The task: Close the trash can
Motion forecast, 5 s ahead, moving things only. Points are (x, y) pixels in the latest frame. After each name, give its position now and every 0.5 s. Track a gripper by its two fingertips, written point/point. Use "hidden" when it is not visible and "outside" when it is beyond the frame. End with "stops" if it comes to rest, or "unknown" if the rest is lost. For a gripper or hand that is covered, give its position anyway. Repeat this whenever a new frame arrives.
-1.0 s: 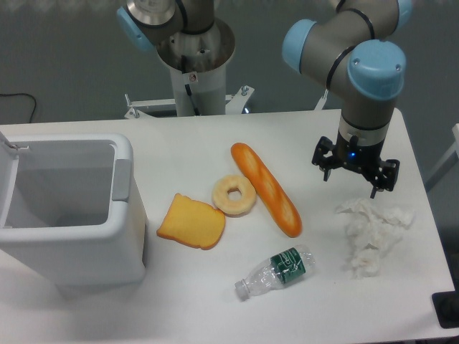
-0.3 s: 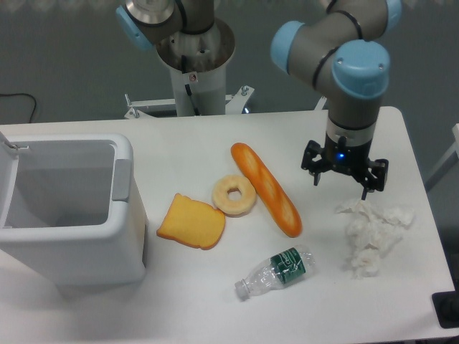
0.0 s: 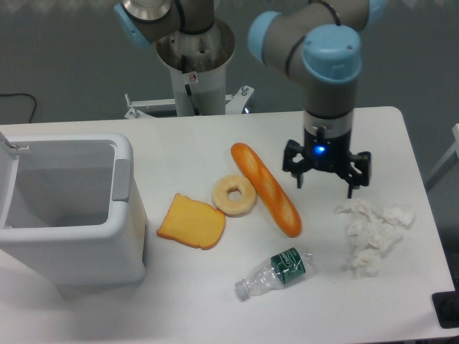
gripper: (350, 193)/(304, 185) (270, 161)/(222, 157) (189, 132)/(135, 129) (99, 117)/(45, 108) (41, 125)/outside (19, 129)/outside (15, 120)/outside outside outside (43, 135)/outside (71, 134)/(15, 128)

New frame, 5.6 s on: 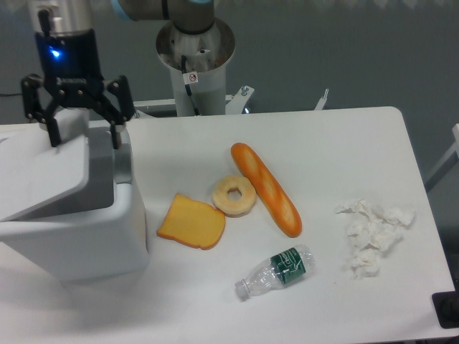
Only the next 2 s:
gripper: (112, 146)/(56, 144) (150, 165)/(97, 166) (151, 171)/(99, 172) (161, 162)/(104, 164) (314, 156)/(259, 165)

